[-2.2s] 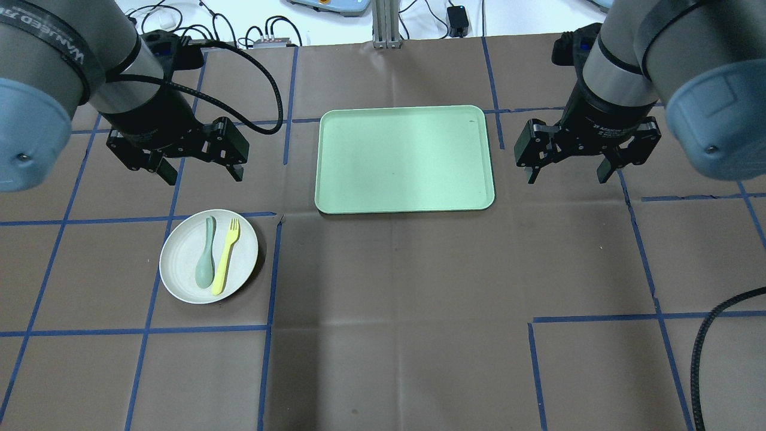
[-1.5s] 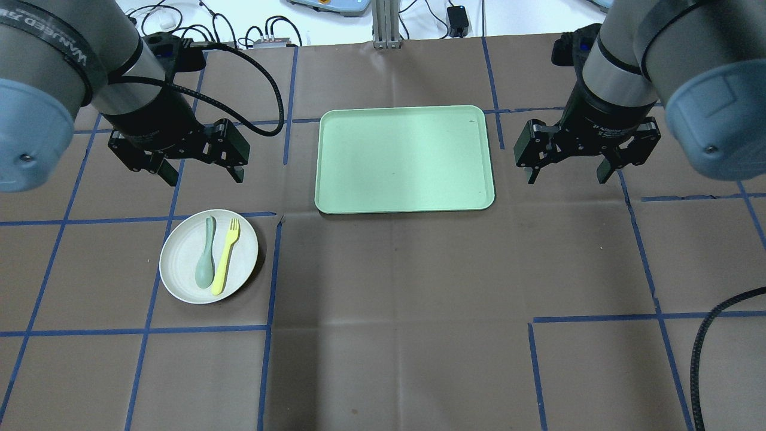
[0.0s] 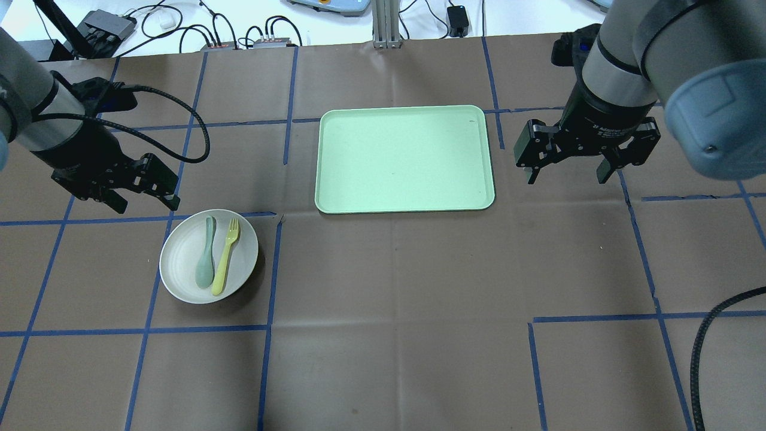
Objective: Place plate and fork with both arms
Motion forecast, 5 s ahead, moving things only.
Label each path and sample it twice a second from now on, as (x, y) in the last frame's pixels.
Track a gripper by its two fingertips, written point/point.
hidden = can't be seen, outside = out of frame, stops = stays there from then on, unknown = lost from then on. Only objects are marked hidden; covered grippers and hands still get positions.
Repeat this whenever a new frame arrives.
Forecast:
white round plate: (208, 256) (208, 256) (208, 256) (208, 256) (208, 256) (208, 256) (208, 257) (220, 247) (252, 219) (294, 177) (344, 154)
yellow plastic fork: (225, 256) (225, 256) (225, 256) (225, 256) (225, 256) (225, 256) (225, 258) (236, 249) (268, 220) (309, 179) (358, 157)
pale green spoon: (206, 253) (206, 253) (206, 253) (206, 253) (206, 253) (206, 253) (206, 253) (217, 242) (249, 215) (290, 175) (339, 153)
robot's left gripper: (124, 208)/(173, 205) (105, 232)/(147, 227) (116, 246)/(153, 238) (128, 258)/(163, 250) (142, 268)/(172, 260) (155, 268)/(169, 265) (163, 265)/(164, 265) (163, 255)/(164, 255) (201, 231)/(203, 231) (242, 189)/(243, 188) (296, 160)/(297, 160)

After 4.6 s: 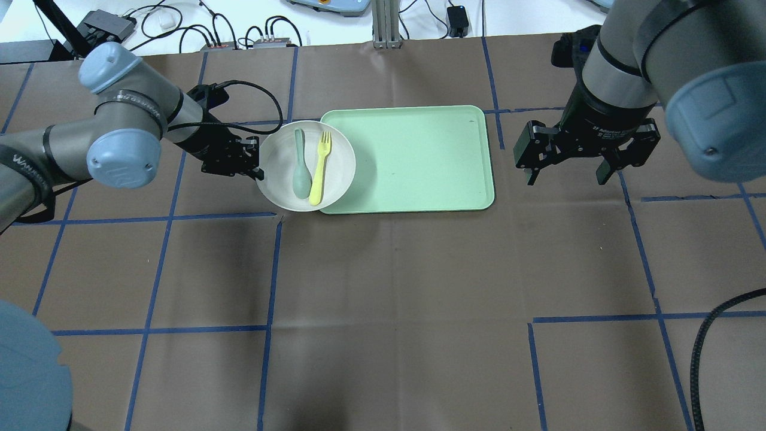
white round plate: (305, 165) (359, 149) (383, 144) (390, 145) (392, 148) (393, 150) stops
yellow plastic fork: (321, 168) (372, 153) (395, 147) (402, 148) (404, 149) stops
pale green spoon: (302, 164) (353, 149) (378, 144) (385, 144) (387, 146) stops
robot's left gripper: (253, 179)/(255, 179) (312, 156)/(314, 156) (341, 150)/(343, 150) (345, 154)/(346, 153) (346, 155)/(348, 154) (348, 157)/(350, 157) (345, 157)/(356, 154) (309, 145)/(347, 136) (232, 143)/(284, 141) (144, 172)/(205, 176) (126, 192)/(188, 196)
robot's right gripper: (532, 179)/(597, 179) (532, 179)/(596, 179) (532, 179)/(596, 179) (532, 179)/(596, 179) (532, 179)/(596, 179) (532, 179)/(596, 179) (531, 179)/(596, 179) (531, 180)/(596, 179) (528, 177)/(592, 178) (527, 171)/(591, 171) (515, 143)/(577, 142)

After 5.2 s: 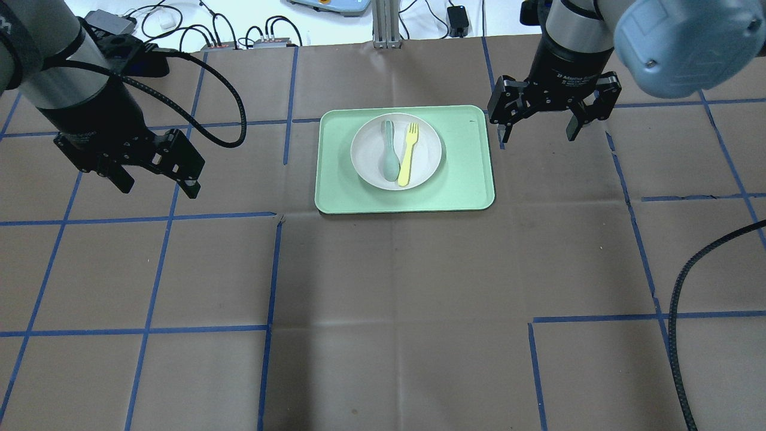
robot's right gripper: (509, 139)/(571, 138) (471, 128)/(527, 128) (412, 116)/(463, 117) (394, 129)/(434, 130) (391, 141)/(422, 143) (397, 152)/(417, 153) (398, 156)/(417, 157) (399, 156)/(418, 158) (400, 159)/(418, 160) (405, 159)/(415, 160) (405, 155)/(412, 155)

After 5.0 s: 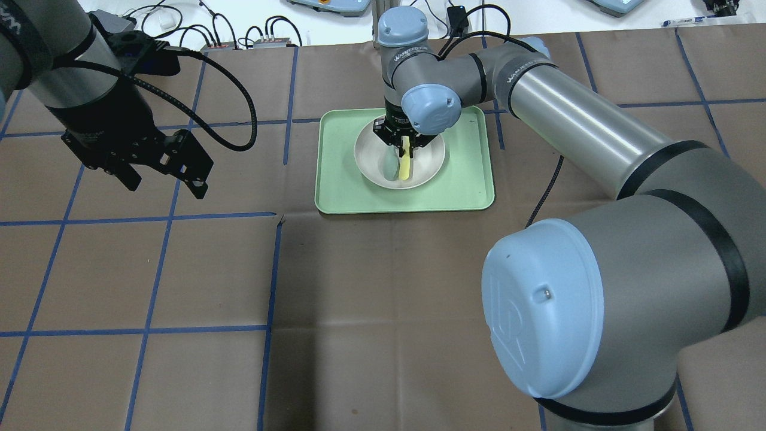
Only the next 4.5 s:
yellow plastic fork: (406, 147) (405, 138) (428, 144) (454, 150) (475, 156) stops
robot's right gripper: (405, 154)/(412, 155) (404, 143)/(412, 143) (437, 137)/(445, 138) (477, 153)/(485, 153) (471, 163)/(479, 163) (468, 162)/(476, 162) (461, 147)/(492, 147) (488, 132)/(538, 129) (530, 142)/(593, 139) (538, 169)/(603, 166)

